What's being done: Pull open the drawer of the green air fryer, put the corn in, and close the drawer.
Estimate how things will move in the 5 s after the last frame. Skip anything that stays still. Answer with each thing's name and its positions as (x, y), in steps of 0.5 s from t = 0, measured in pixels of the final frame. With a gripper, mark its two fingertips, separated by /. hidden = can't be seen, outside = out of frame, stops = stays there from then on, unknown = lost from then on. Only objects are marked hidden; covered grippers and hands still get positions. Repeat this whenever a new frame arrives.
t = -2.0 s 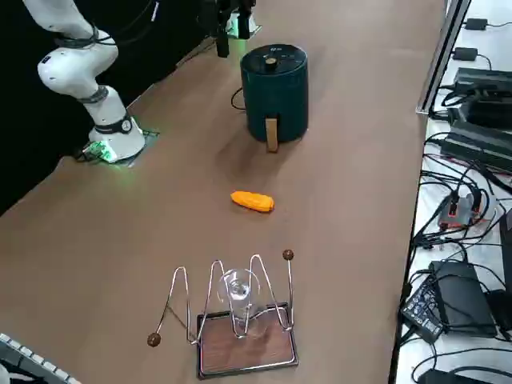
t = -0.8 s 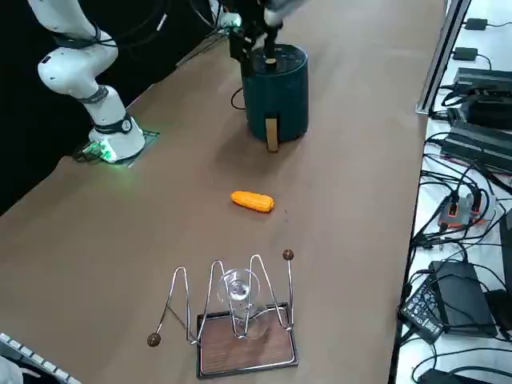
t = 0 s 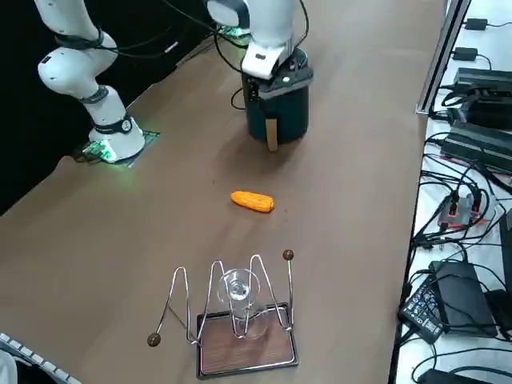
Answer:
green air fryer drawer with wooden handle: (275, 122) (275, 122) (275, 122) (275, 122) (275, 122) (275, 122) (275, 122) (275, 122) (275, 126) (274, 130) (274, 134)
gripper: (264, 107)/(294, 96) (263, 113)/(293, 110) (263, 119)/(291, 118) (261, 121)/(289, 121) (260, 121)/(287, 120) (263, 120)/(288, 119) (270, 123)/(283, 122) (270, 123)/(283, 122) (268, 129)/(282, 128) (267, 133)/(281, 133) (264, 141)/(279, 141)

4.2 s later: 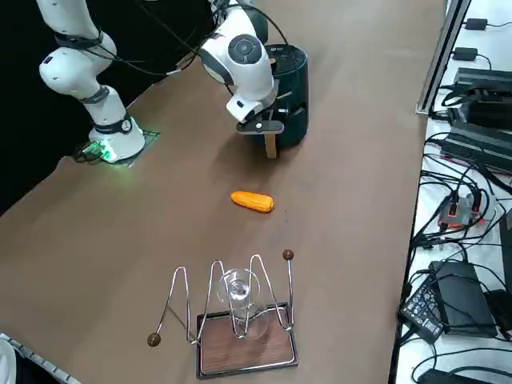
green air fryer drawer with wooden handle: (274, 128) (274, 132) (274, 136) stops
yellow corn cob: (252, 201) (252, 201) (252, 201) (252, 201) (252, 201) (252, 201) (252, 201) (252, 201) (253, 188) (255, 161) (258, 135)
gripper: (267, 130)/(281, 130) (265, 138)/(280, 138) (264, 141)/(279, 141) (259, 139)/(287, 139) (251, 144)/(282, 140) (238, 168)/(264, 153) (245, 192)/(264, 171) (249, 207)/(263, 186) (250, 212)/(262, 193) (255, 205)/(263, 192) (258, 148)/(264, 134)

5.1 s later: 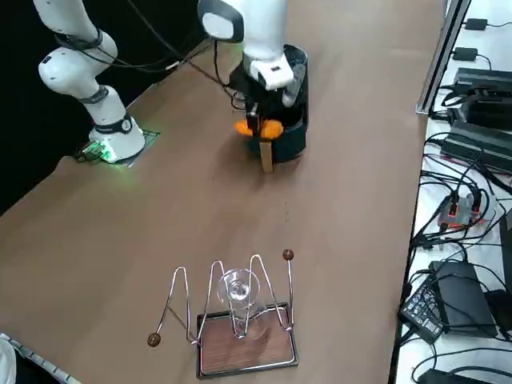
yellow corn cob: (258, 128) (264, 122) (269, 116) (272, 119) (274, 130) stops
gripper: (259, 138)/(265, 125) (267, 126)/(273, 113) (272, 121)/(278, 107) (270, 124)/(280, 103) (269, 126)/(283, 103) (257, 139)/(283, 123) (252, 140)/(282, 134) (253, 144)/(282, 141) (256, 146)/(284, 145) (259, 148)/(285, 148) (265, 149)/(279, 149)

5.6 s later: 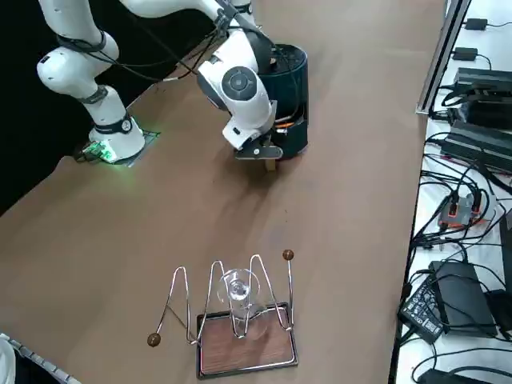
green air fryer drawer with wooden handle: (275, 138) (276, 132) (277, 128) (277, 126) stops
gripper: (266, 145)/(280, 145) (269, 138)/(283, 137) (270, 134)/(283, 133) (271, 127)/(285, 126) (271, 126)/(285, 125) (271, 125)/(285, 125) (268, 120)/(291, 118) (271, 117)/(299, 114) (268, 109)/(299, 104) (262, 98)/(294, 88) (253, 82)/(280, 63)

